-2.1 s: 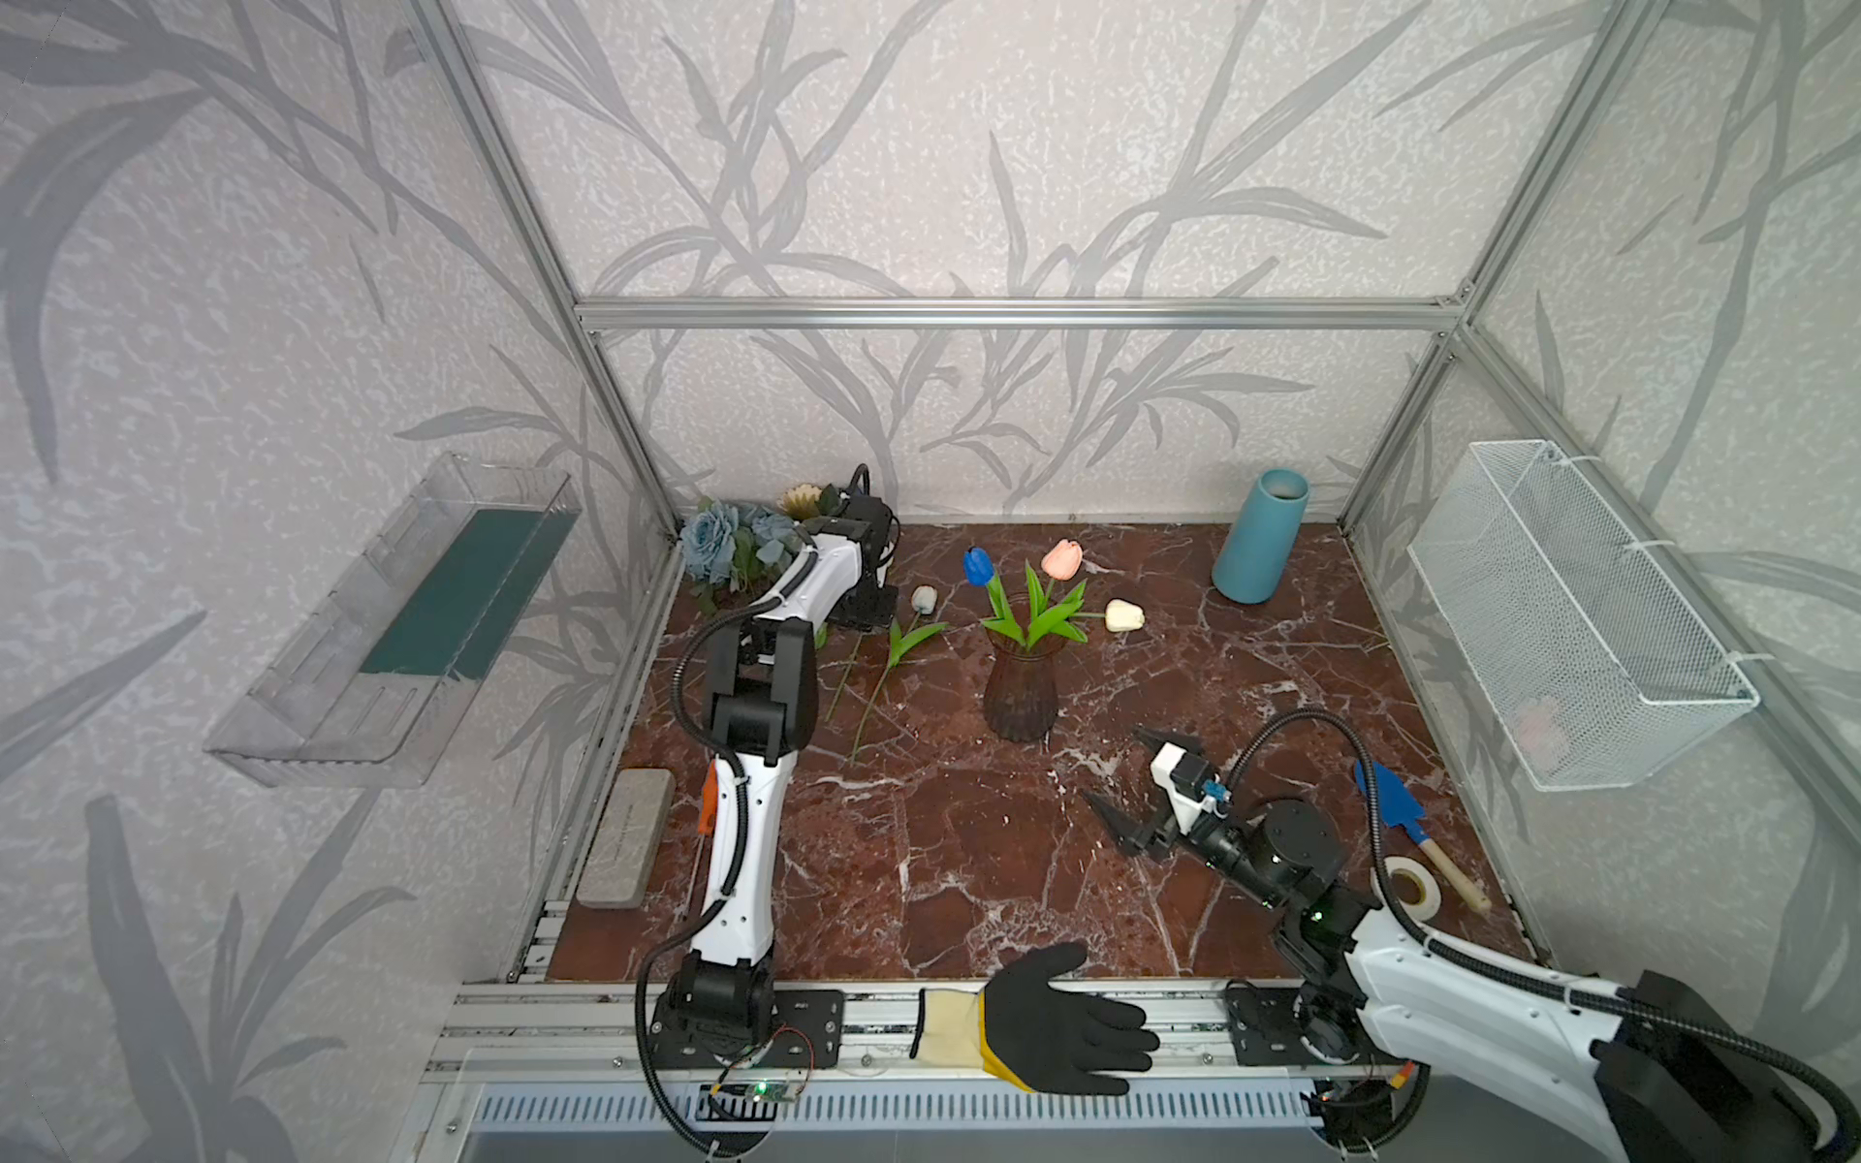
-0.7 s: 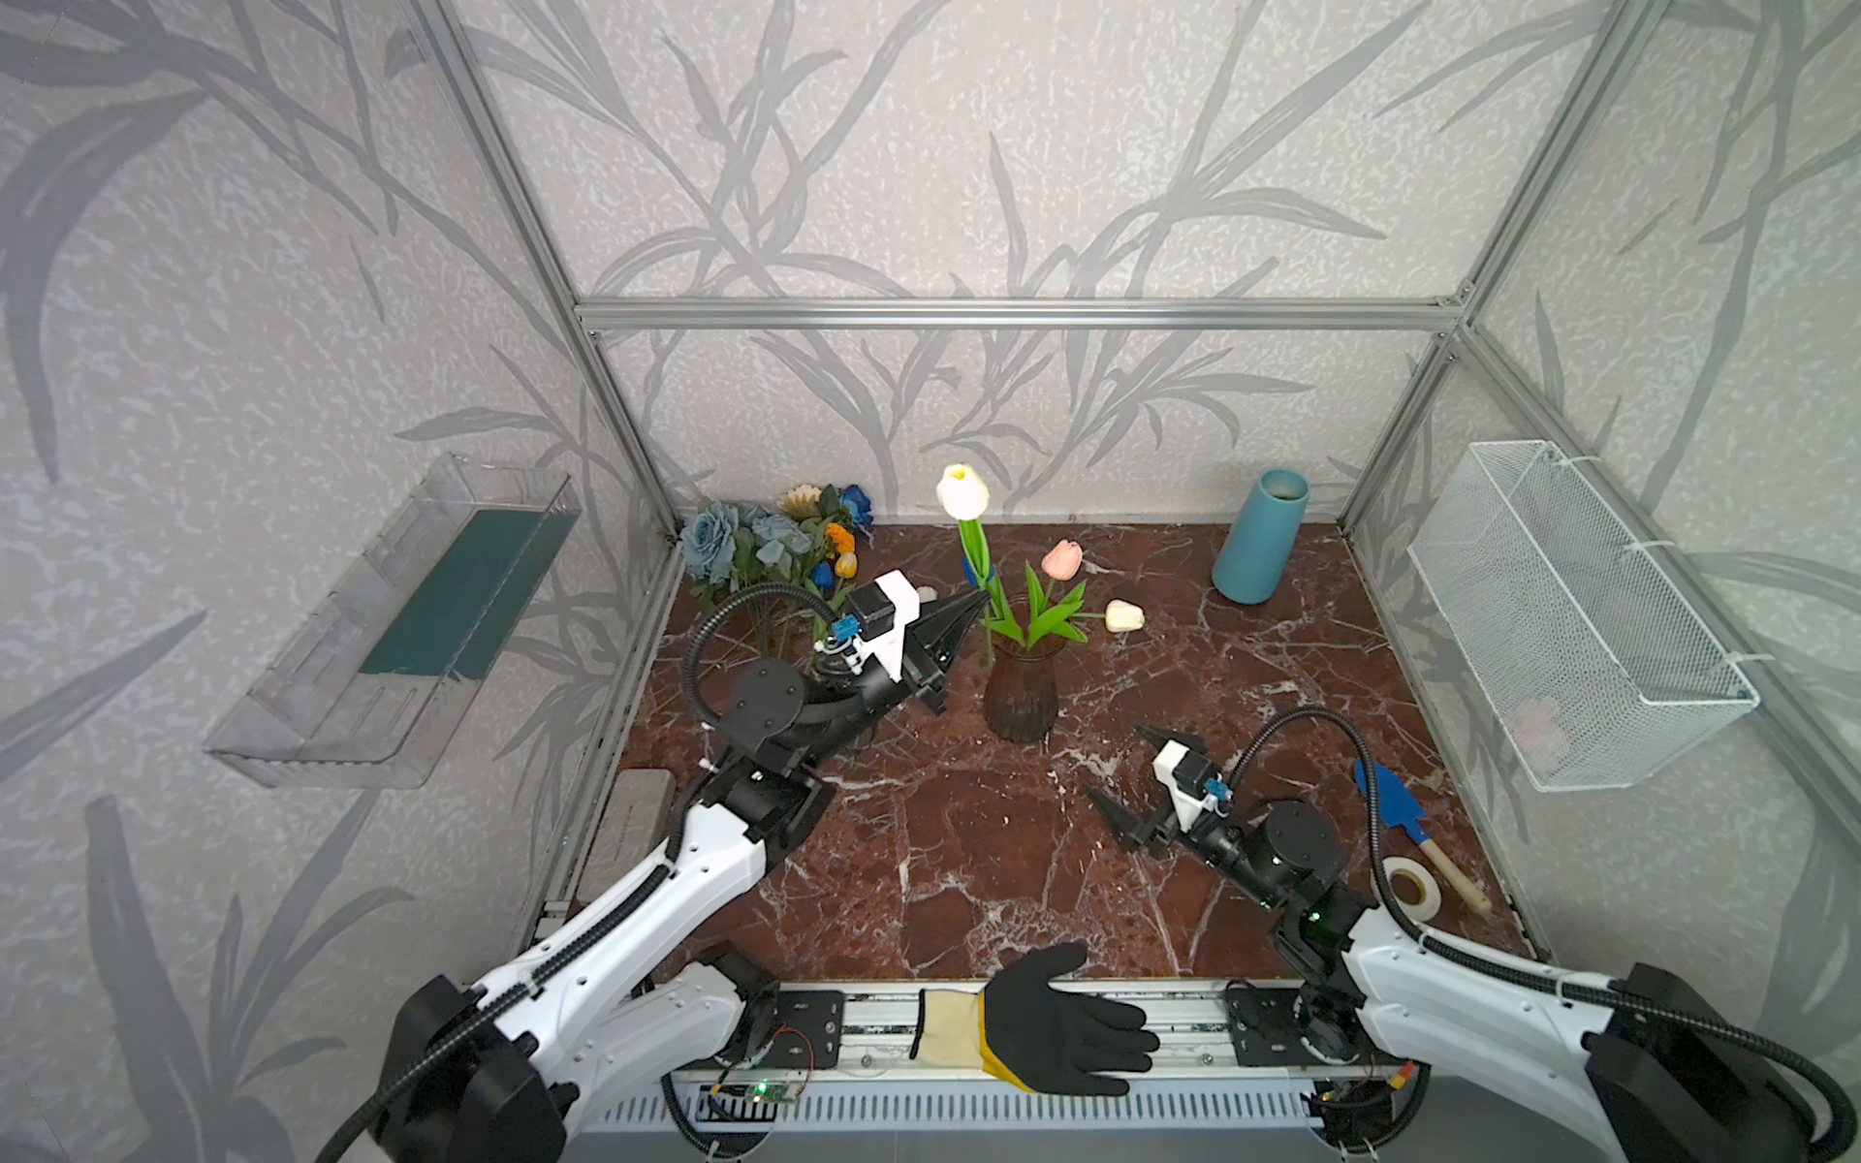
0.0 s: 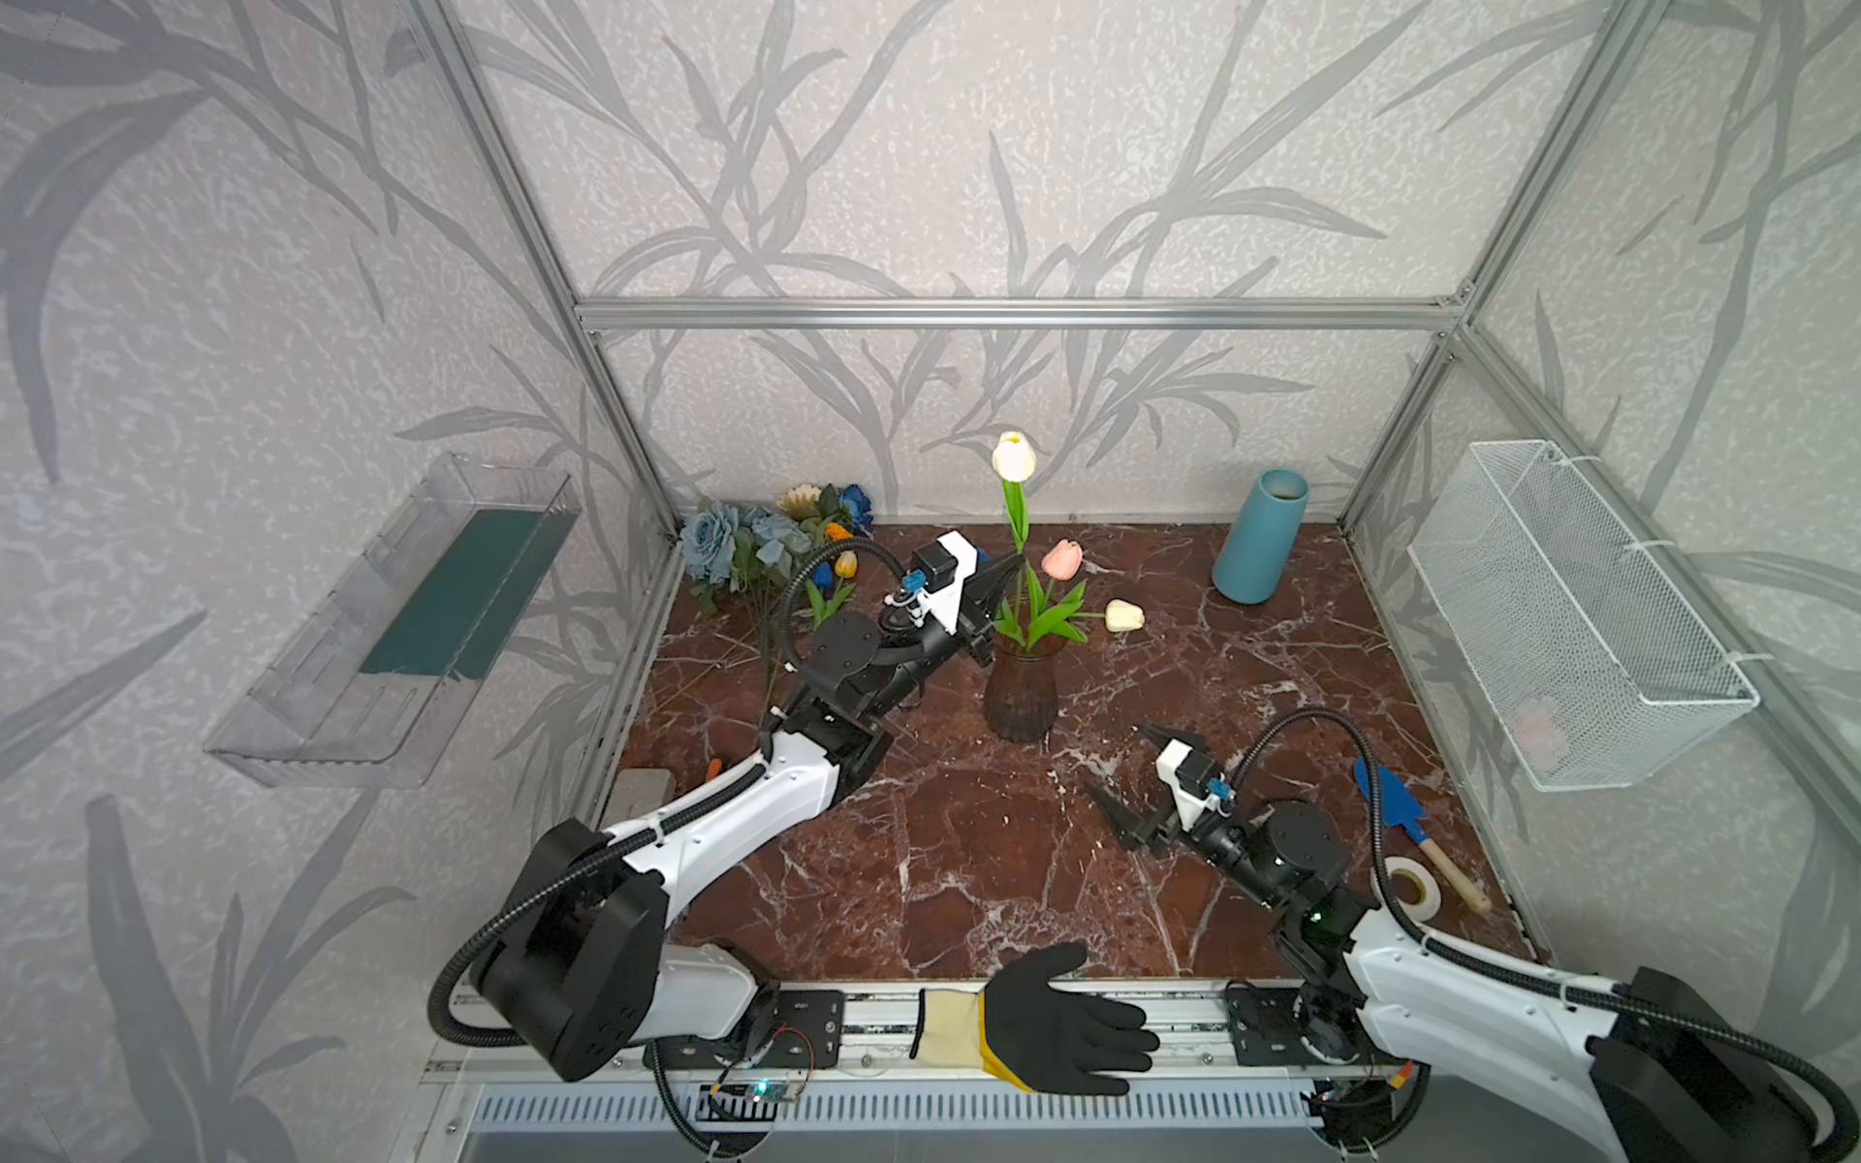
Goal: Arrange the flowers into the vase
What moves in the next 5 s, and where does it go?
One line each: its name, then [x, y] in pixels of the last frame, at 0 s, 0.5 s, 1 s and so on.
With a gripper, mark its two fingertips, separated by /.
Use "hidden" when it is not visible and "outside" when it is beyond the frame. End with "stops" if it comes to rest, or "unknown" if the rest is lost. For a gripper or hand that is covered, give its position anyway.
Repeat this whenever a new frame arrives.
cream tulip: [1018, 520] [1024, 540] [1028, 597] [1025, 638] stops
white tulip: [898, 657] [898, 657] [898, 657] [898, 657] [898, 657] [898, 657] [898, 657] [898, 657] [889, 622] [873, 551] [921, 524]
left gripper: [1021, 555]/[1027, 561] [1021, 579]/[1027, 585] [1005, 585]/[1028, 609] [984, 586]/[1012, 616] [874, 599]/[906, 613] [849, 626]/[886, 629] [869, 656]/[904, 661] [882, 664]/[902, 668] [880, 642]/[889, 645] [870, 600]/[879, 603] [927, 564]/[933, 570]

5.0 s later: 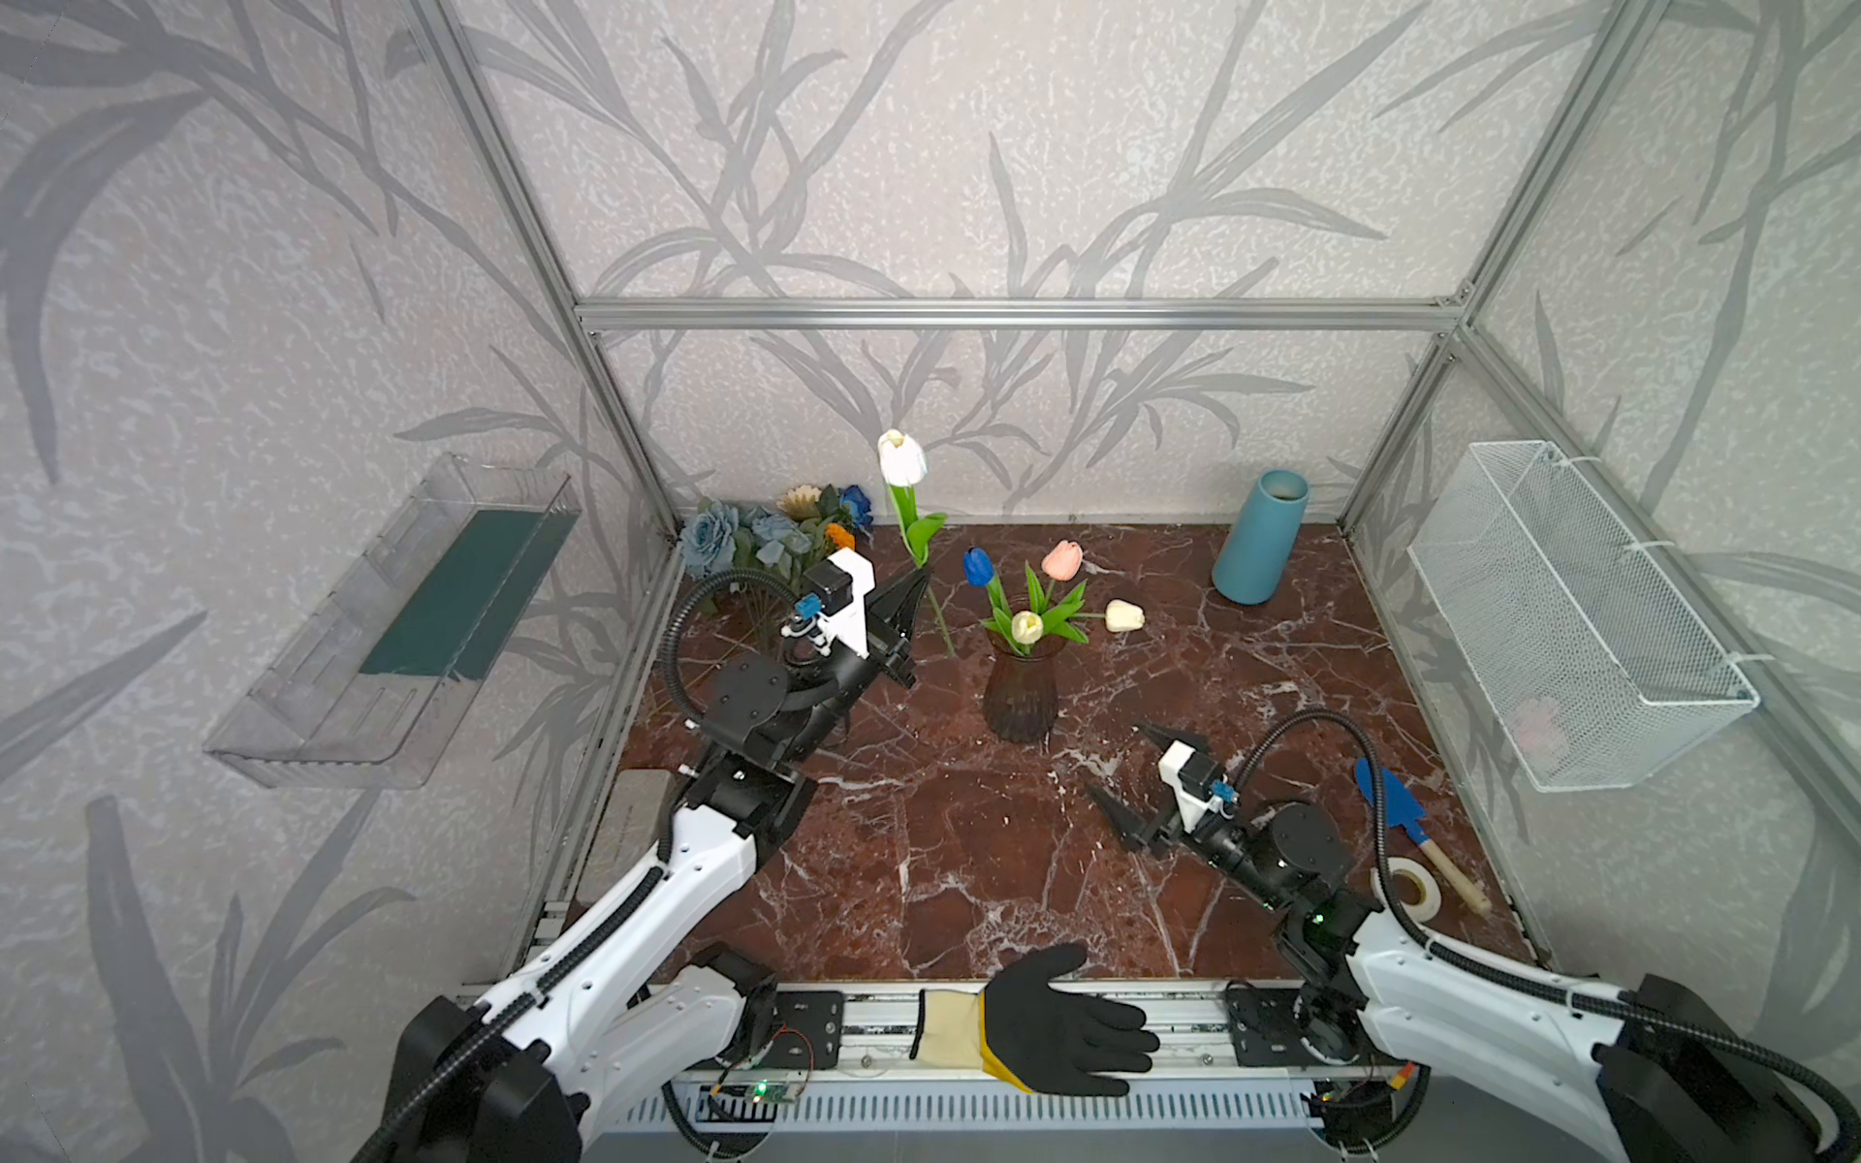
white tulip: [919, 526] [957, 497] [991, 501] [1027, 515] [1039, 536] [1026, 576] [1014, 602] stops
left gripper: [925, 567]/[930, 573] [965, 529]/[971, 535] [994, 537]/[1000, 543] [1024, 555]/[1029, 561] [1028, 567]/[1037, 576] [1008, 568]/[1030, 585] [936, 570]/[968, 588] [817, 589]/[853, 596] [797, 622]/[835, 627] [804, 640]/[837, 643] [819, 641]/[837, 642]

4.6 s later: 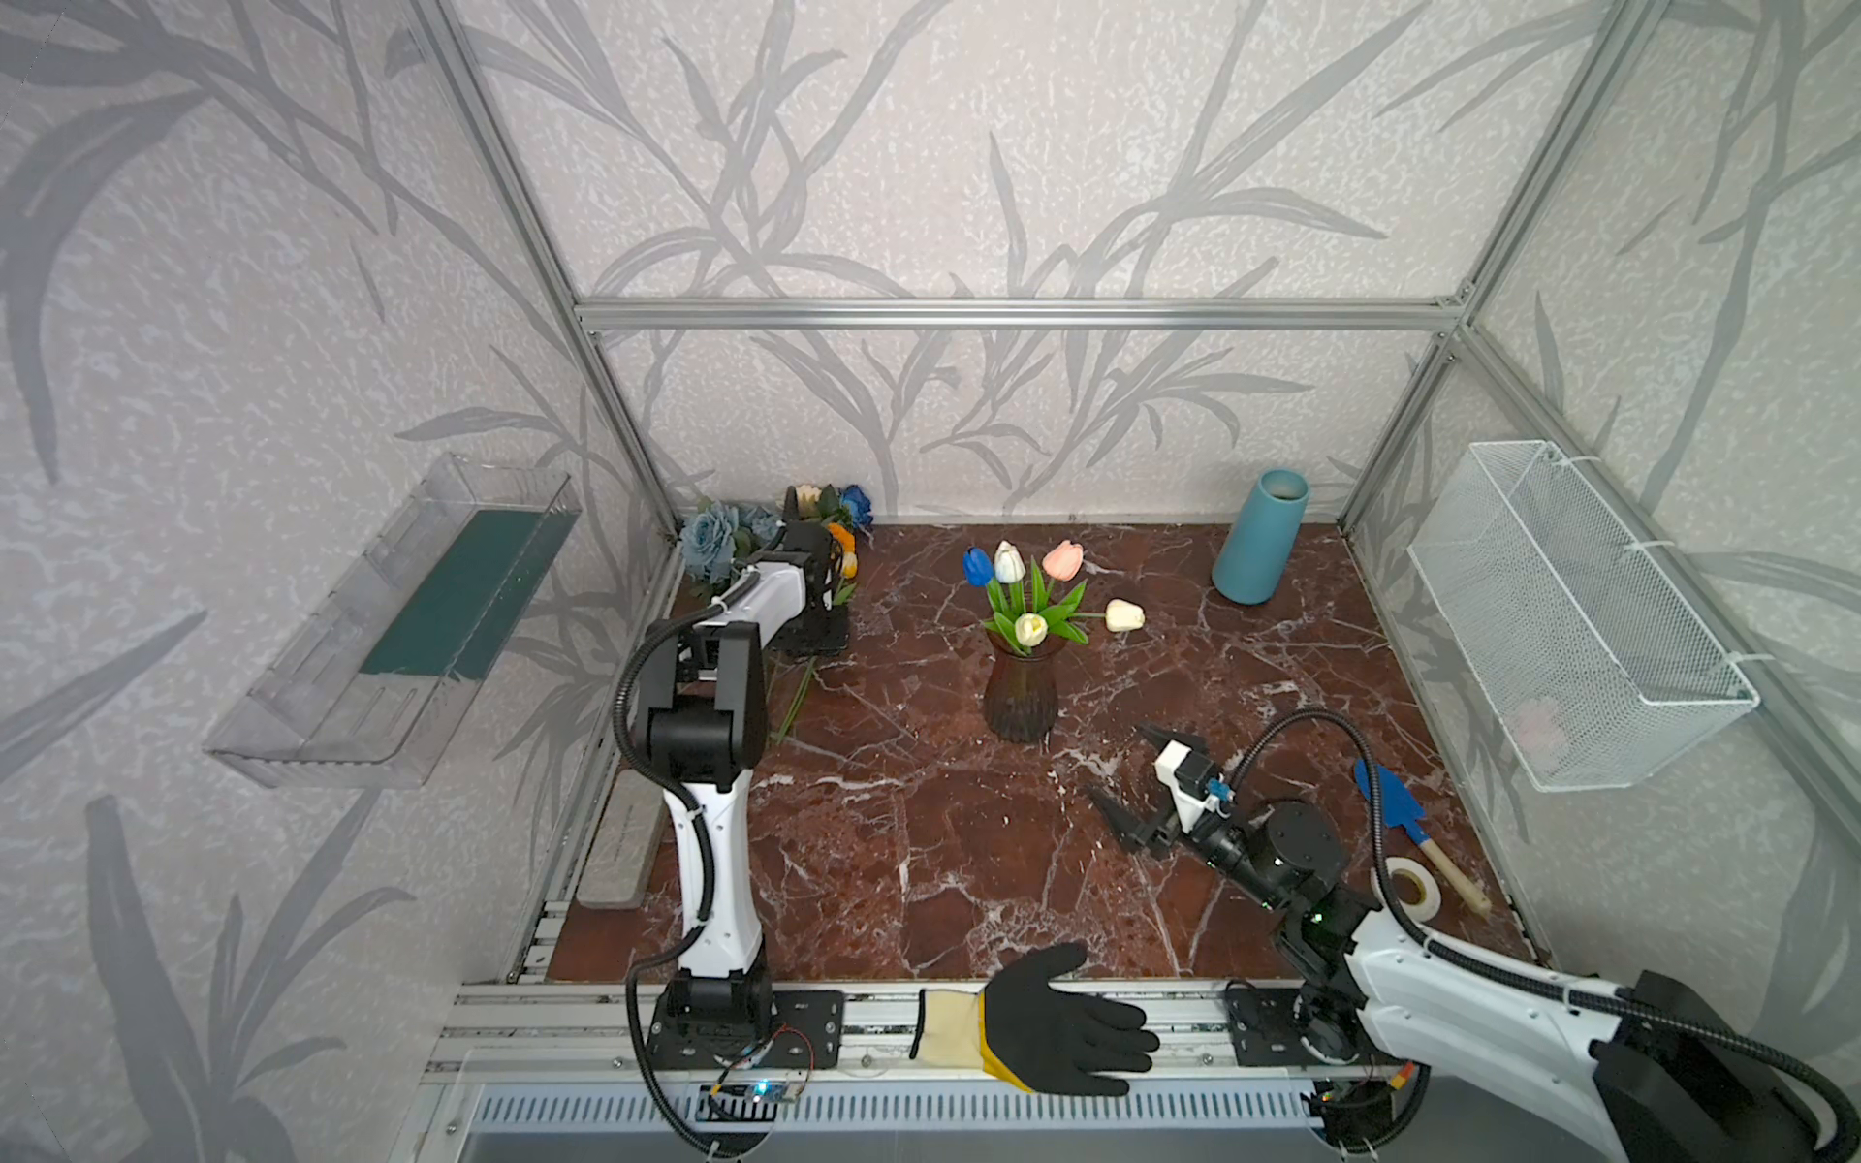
yellow tulip: [820, 634] [830, 632] [852, 605] [888, 605] [919, 640] [918, 640] [916, 640] [916, 640] [916, 640] [922, 640] [927, 605]
blue tulip with long leaf: [808, 640] [821, 638] [843, 611] [871, 613] [887, 645] stops
left gripper: [805, 643]/[837, 645] [822, 640]/[837, 641] [846, 620]/[855, 620] [863, 613]/[880, 613] [861, 626]/[896, 630] [889, 643]/[923, 649] [899, 645]/[928, 651] [902, 644]/[928, 650] [905, 643]/[928, 649] [915, 641]/[928, 644] [917, 616]/[925, 619]

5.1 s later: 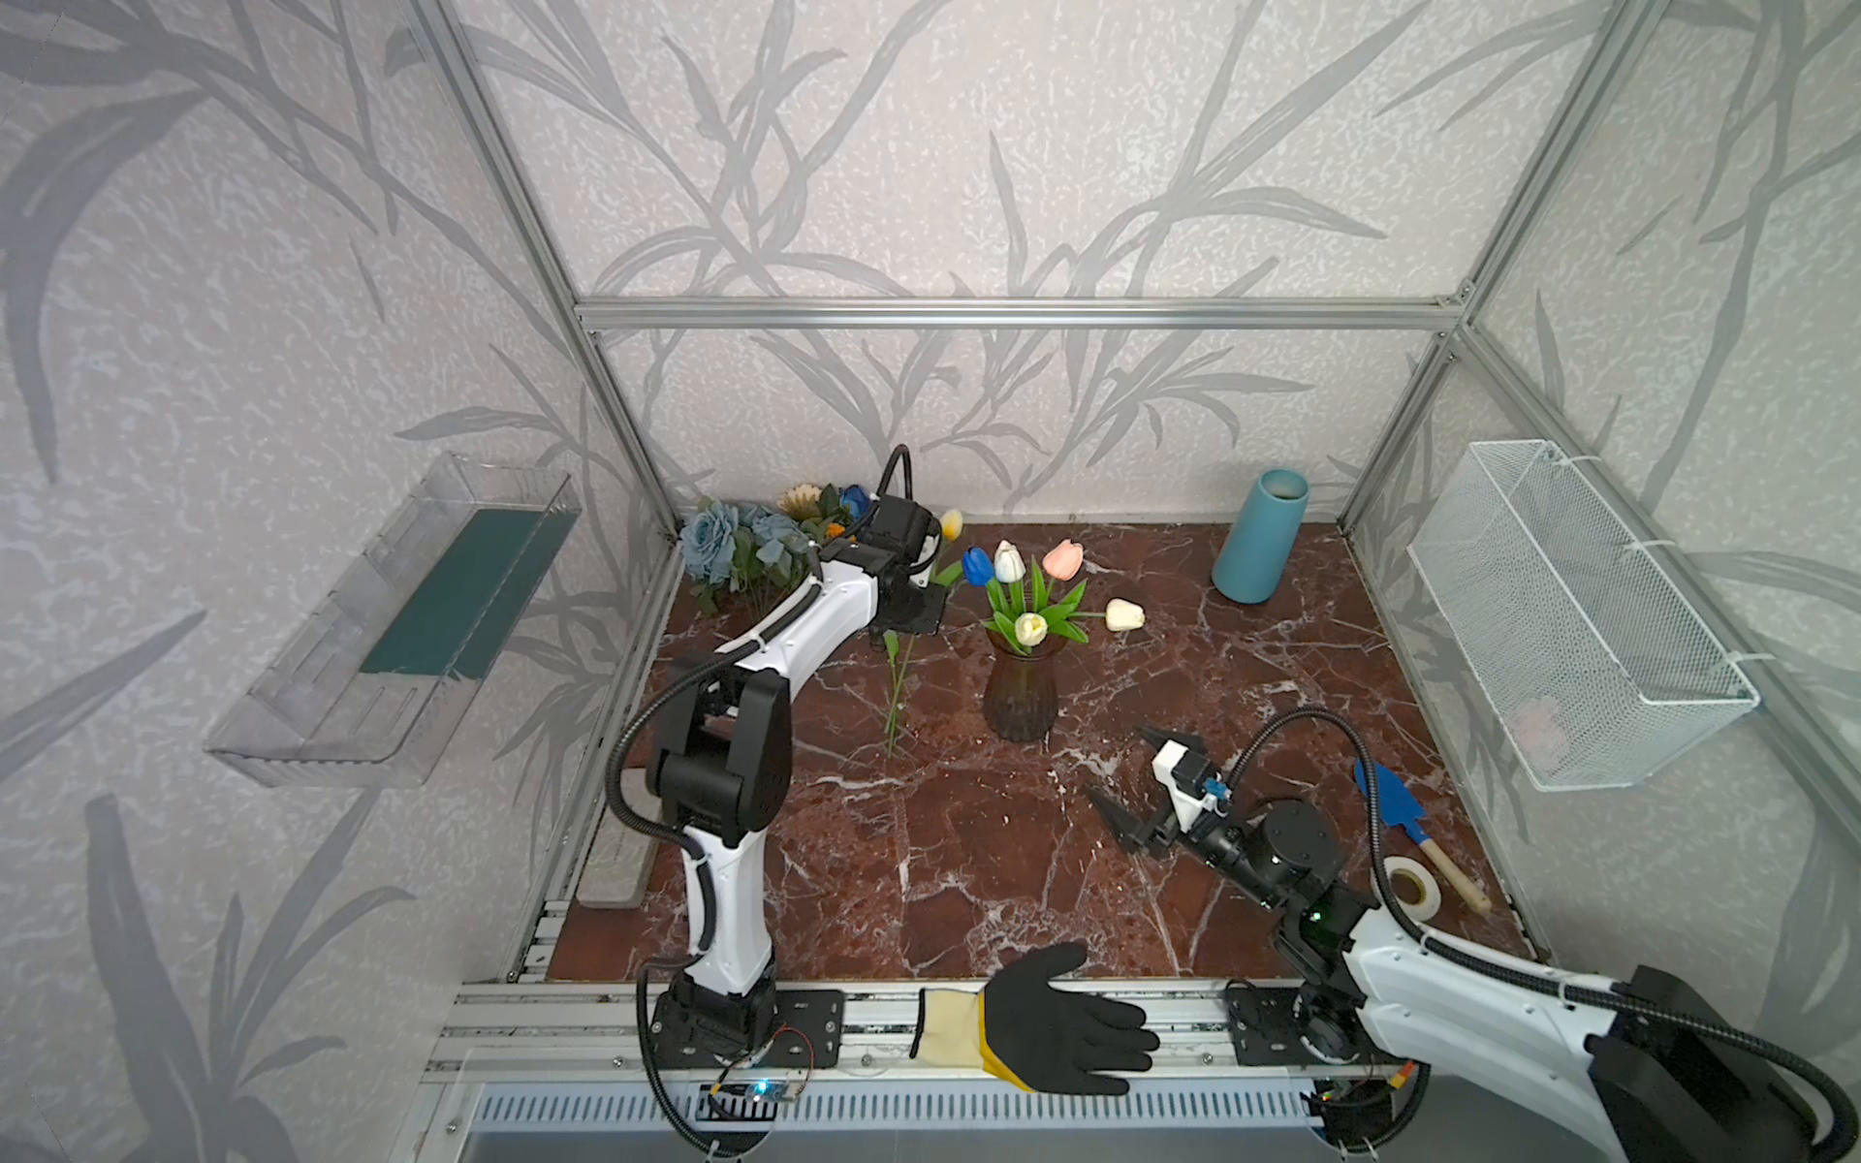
yellow tulip: [928, 596] [897, 545] [910, 515] [936, 509] [951, 506] [965, 515] [1006, 544] [1029, 560] [1027, 611] stops
left gripper: [916, 611]/[925, 613] [892, 593]/[900, 596] [919, 550]/[925, 555] [948, 544]/[954, 550] [963, 535]/[968, 541] [974, 547]/[980, 552] [1006, 573]/[1012, 579] [1013, 576]/[1024, 587] [983, 579]/[1009, 605] [811, 602]/[843, 608] [864, 631]/[900, 636]

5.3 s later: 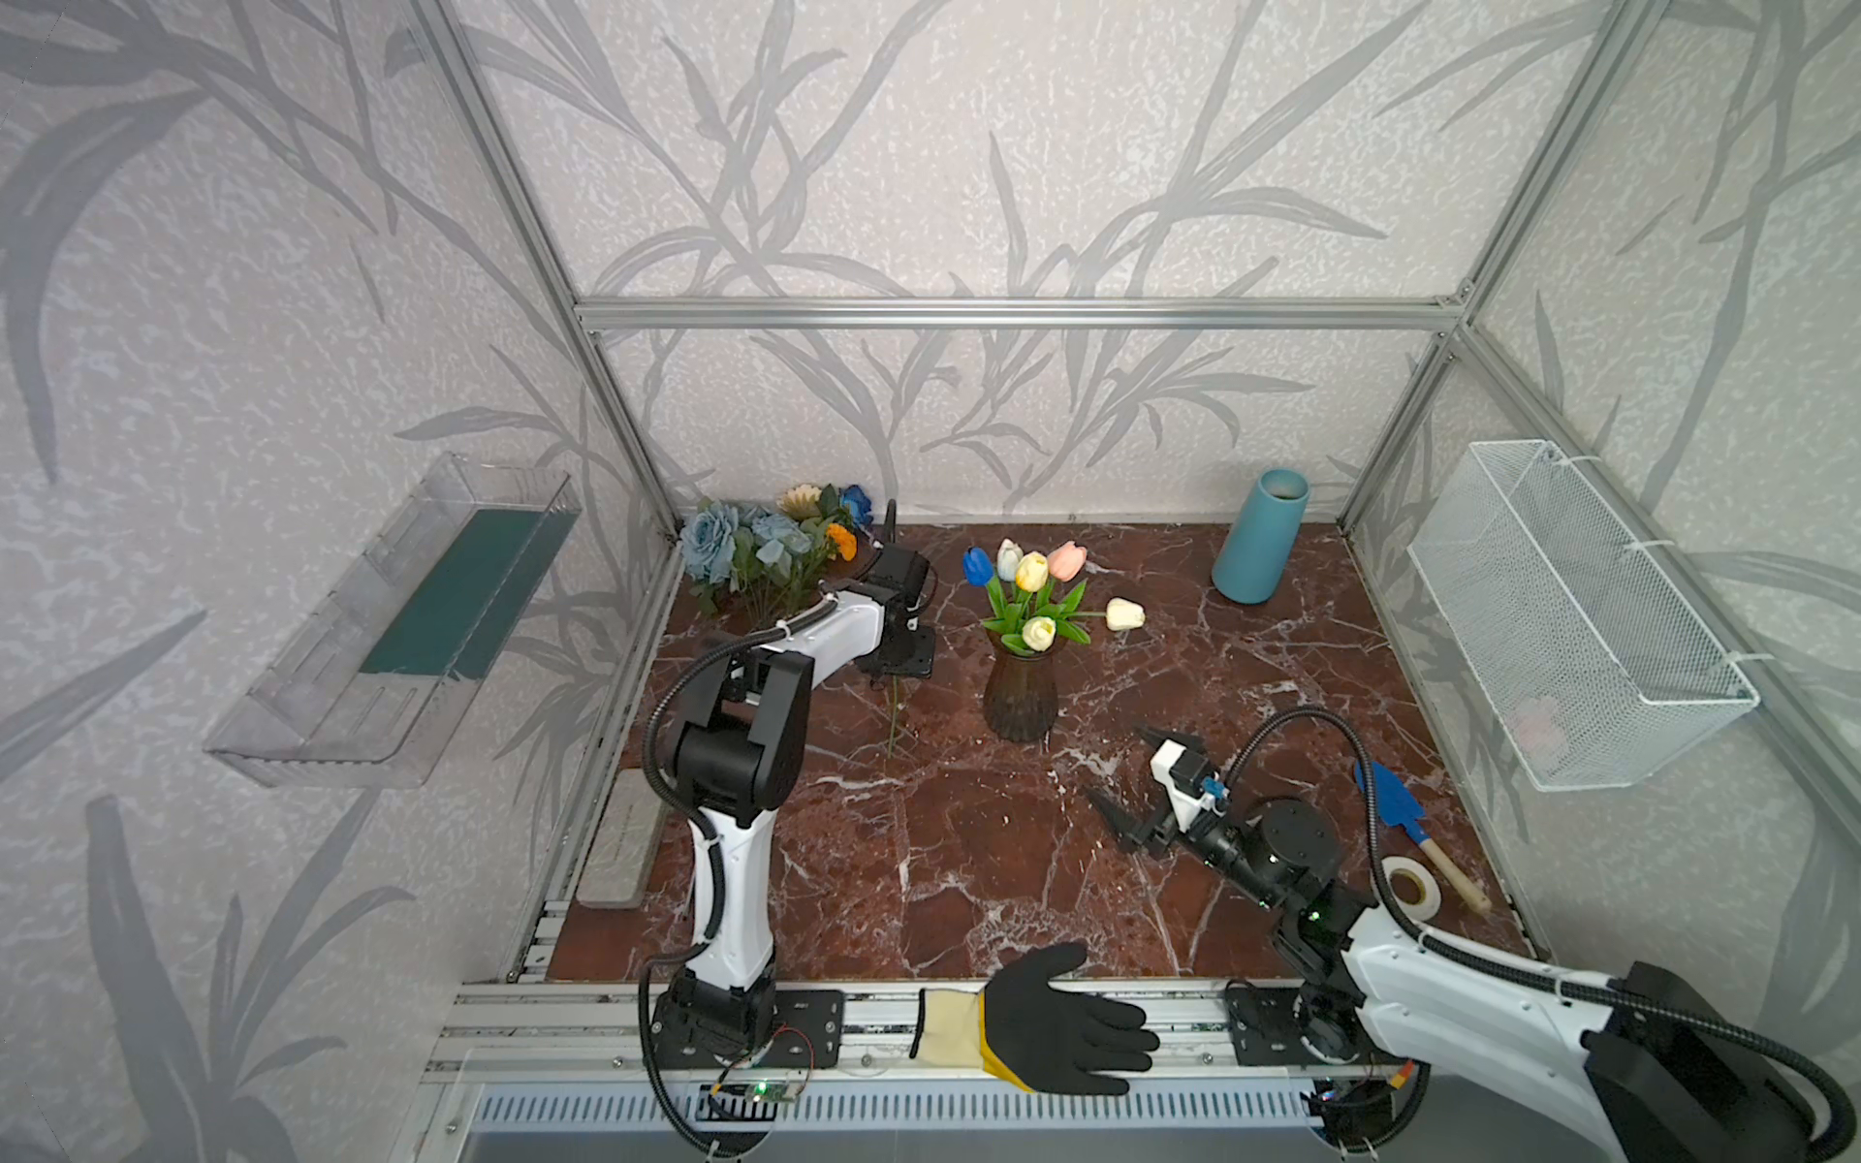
blue tulip with long leaf: [887, 645] [893, 645] [893, 625] [898, 547] [917, 490] [936, 480] [946, 487] [950, 493] [963, 513] [977, 529] [983, 537]
left gripper: [887, 657]/[925, 660] [893, 666]/[901, 666] [889, 658]/[897, 658] [903, 598]/[910, 602] [936, 549]/[942, 555] [962, 539]/[968, 544] [968, 543]/[973, 548] [971, 548]/[976, 554] [980, 570]/[986, 576] [989, 583]/[994, 589] [990, 589]/[997, 594]

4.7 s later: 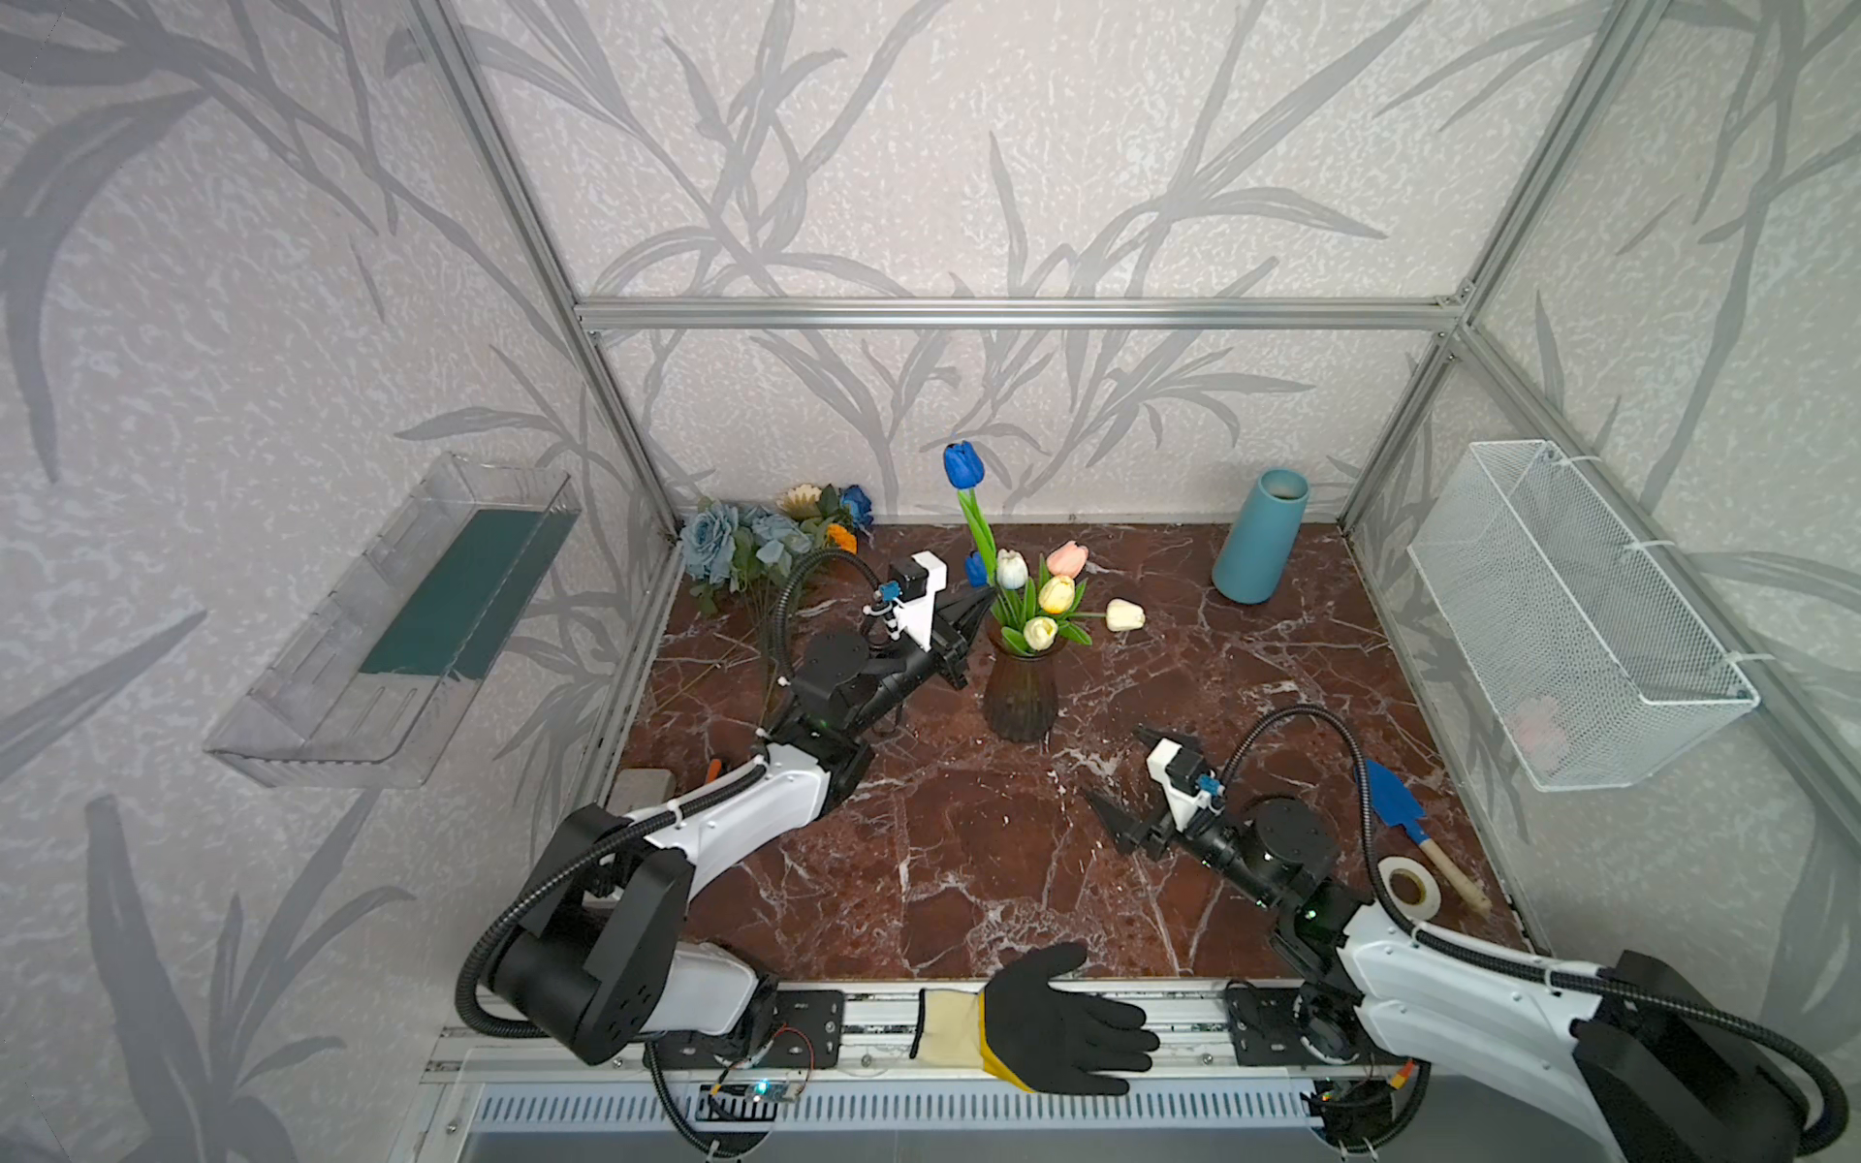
blue tulip with long leaf: [983, 535] [983, 538] [983, 542] [985, 542] [989, 538] [990, 539] [982, 575] [980, 604] stops
left gripper: [992, 587]/[997, 593] [989, 590]/[996, 595] [987, 592]/[995, 598] [989, 592]/[997, 598] [996, 589]/[1003, 595] [998, 590]/[1007, 599] [980, 588]/[1001, 608] [956, 616]/[995, 630] [934, 665]/[982, 669] [912, 712]/[961, 707] [910, 712]/[960, 704]
right gripper: [1082, 788]/[1134, 730] [1082, 788]/[1134, 730] [1082, 788]/[1134, 730] [1082, 788]/[1134, 730] [1082, 788]/[1134, 730] [1082, 788]/[1134, 730] [1080, 790]/[1131, 728] [1074, 779]/[1123, 720] [1043, 745]/[1093, 700] [998, 703]/[1050, 673] [1003, 687]/[1050, 662]

